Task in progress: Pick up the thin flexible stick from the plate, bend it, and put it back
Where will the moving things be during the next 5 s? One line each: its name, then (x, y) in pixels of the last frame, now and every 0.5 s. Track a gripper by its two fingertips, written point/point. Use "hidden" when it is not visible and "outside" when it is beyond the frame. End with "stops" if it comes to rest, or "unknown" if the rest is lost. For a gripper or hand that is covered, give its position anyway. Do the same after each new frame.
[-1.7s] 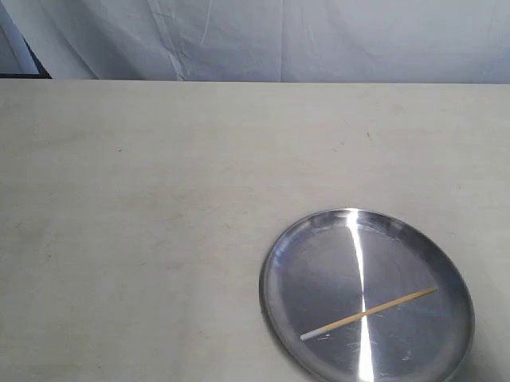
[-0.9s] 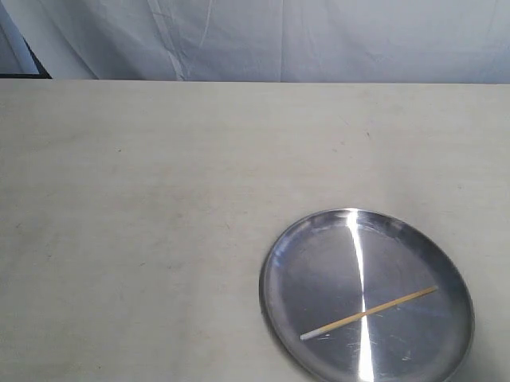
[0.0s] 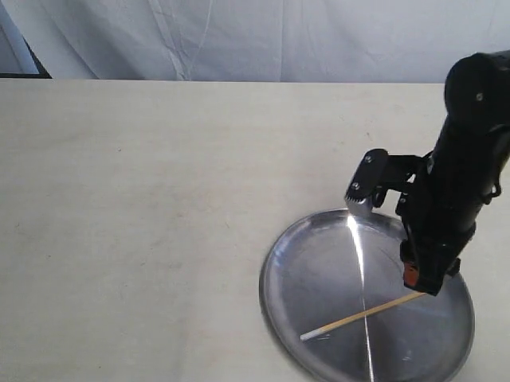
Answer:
thin orange flexible stick: (369, 313) (369, 313) (369, 313) (369, 311) (368, 306) (357, 274) (354, 269) (346, 259) (333, 230) (323, 218) (319, 214)
robot's right gripper: (414, 289)/(419, 255) (414, 308)/(415, 275) (413, 309)/(414, 276) (418, 319)/(417, 285) (410, 309)/(411, 276) (406, 287)/(406, 285) (408, 290)/(408, 288) (406, 287)/(406, 285) (374, 254)/(374, 252) (368, 254)/(368, 252) (358, 249)/(359, 248)

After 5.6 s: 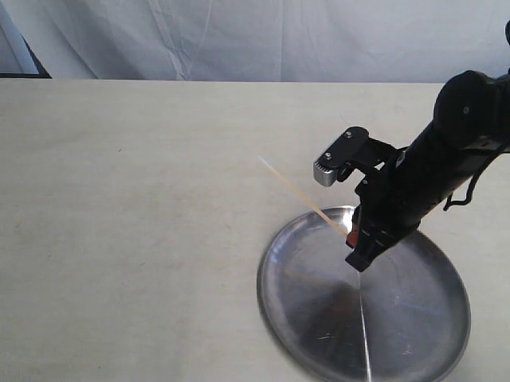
thin orange flexible stick: (316, 209) (313, 205) (308, 195) (303, 183) (297, 181) (289, 180) (282, 178) (280, 174) (288, 170) (294, 170) (293, 172)
robot's left gripper: outside (49, 69)/(54, 57) (214, 135)/(235, 114) (250, 159)/(273, 141) (260, 152)/(285, 135) (262, 161)/(287, 145) (274, 156)/(277, 154) (276, 153)/(279, 151) (284, 145)/(287, 144) (283, 143)/(287, 140) (273, 133)/(289, 116)
robot's right gripper: (352, 245)/(353, 244) (347, 244)/(348, 242) (337, 236)/(338, 235) (325, 223)/(327, 222) (323, 224)/(324, 222) (305, 230)/(306, 229) (303, 232)/(304, 231) (298, 233)/(301, 229) (291, 224)/(300, 215) (294, 223)/(295, 222) (295, 226)/(295, 225)

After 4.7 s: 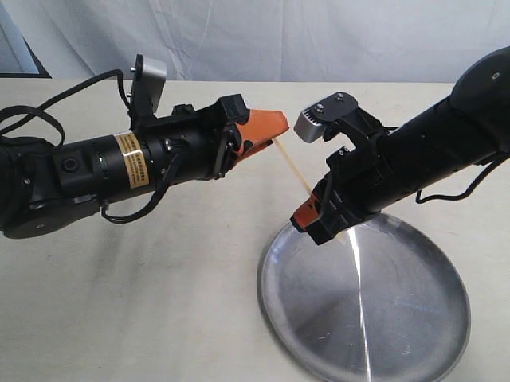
thin orange flexible stick: (296, 170) (292, 173) (288, 173) (284, 167) (284, 149) (297, 131) (295, 149) (293, 151) (290, 149) (288, 146) (287, 139)
robot's left gripper: (277, 137)/(291, 124) (269, 123)/(275, 118) (276, 126)/(278, 124) (278, 120)/(280, 119) (280, 107)/(283, 106) (288, 129)/(290, 129) (290, 153)/(290, 153) (288, 165)/(288, 165) stops
robot's right gripper: (295, 223)/(296, 222) (294, 229)/(295, 228) (289, 229)/(290, 228) (279, 224)/(279, 224) (273, 204)/(274, 204) (283, 165)/(284, 165) (278, 155)/(279, 155) (275, 153)/(276, 153) (268, 151)/(269, 152) (262, 148)/(263, 148) (259, 138)/(260, 139)

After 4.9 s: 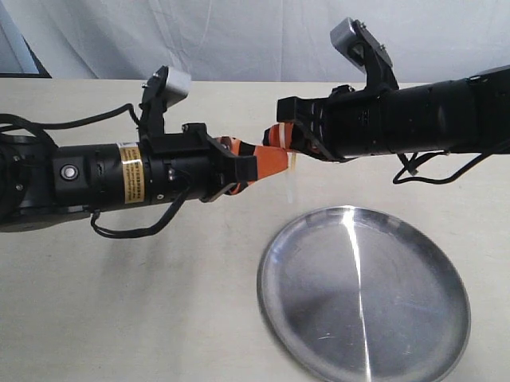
thin orange flexible stick: (287, 140) (285, 136) (284, 133) (284, 131) (283, 129) (282, 129) (276, 118) (277, 111) (308, 132) (346, 204) (352, 266)
robot's left gripper: (290, 167)/(290, 167) (291, 164)/(291, 164) (292, 163)/(292, 163) (292, 164)/(292, 164) (295, 170)/(295, 170) (293, 170)/(293, 170) (292, 173)/(292, 173) (248, 193)/(248, 193) (161, 171)/(161, 171) (129, 146)/(130, 146) (131, 146)/(132, 146)
robot's right gripper: (260, 140)/(261, 141) (257, 134)/(258, 135) (254, 134)/(255, 134) (254, 132)/(254, 132) (246, 132)/(246, 132) (252, 130)/(252, 131) (252, 135)/(253, 135) (264, 145)/(266, 146) (290, 151)/(291, 151) (369, 252)/(370, 252) (381, 271)/(403, 262)

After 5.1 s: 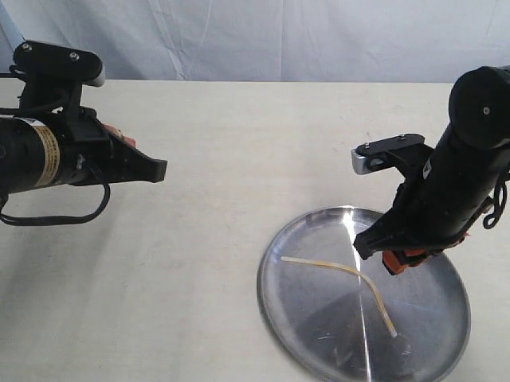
robot's left gripper: (131, 146)/(132, 146) (119, 63)/(120, 63) outside outside outside outside outside outside outside outside outside
robot's right gripper: (386, 270)/(408, 261) (370, 210)/(371, 210) (356, 221)/(356, 221) (487, 74)/(488, 74) outside outside outside stops

